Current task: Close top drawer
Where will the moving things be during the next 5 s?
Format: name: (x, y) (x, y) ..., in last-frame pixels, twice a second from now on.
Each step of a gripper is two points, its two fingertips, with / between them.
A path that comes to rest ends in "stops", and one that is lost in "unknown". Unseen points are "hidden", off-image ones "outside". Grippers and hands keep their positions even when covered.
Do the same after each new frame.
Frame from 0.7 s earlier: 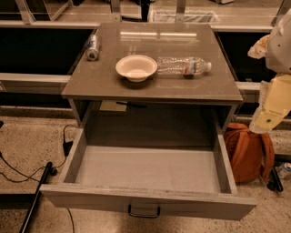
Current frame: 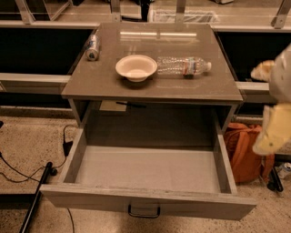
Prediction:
grey top drawer with black handle: (148, 162) (148, 162) (148, 162) (148, 162) (148, 162) (148, 162) (148, 162) (149, 158) (149, 152) (149, 148) (149, 145)
robot gripper with yellow fingers: (252, 74)/(256, 151) (250, 119)/(273, 198) (240, 148)/(265, 218) (226, 169)/(246, 223) (212, 193)/(224, 225) (198, 211)/(204, 227) (186, 212)/(191, 227) (182, 205)/(185, 219) (177, 196)/(179, 208) (172, 187)/(173, 198) (170, 182)/(170, 193)

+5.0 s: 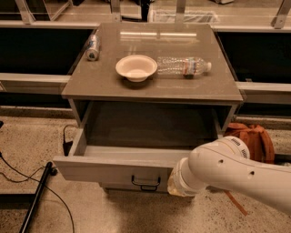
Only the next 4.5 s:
grey top drawer with black handle: (149, 145) (149, 142) (149, 139) (150, 136) (150, 135) (150, 134) (150, 129) (151, 123) (151, 121) (151, 121)
robot gripper with yellow fingers: (170, 182)/(170, 193) (169, 177)/(169, 187) (169, 172)/(169, 182) (169, 165)/(168, 176) (169, 163)/(167, 173) (168, 159)/(167, 170) (168, 149)/(166, 170) (168, 134)/(165, 176) (172, 128)/(168, 179) (173, 130)/(170, 182)

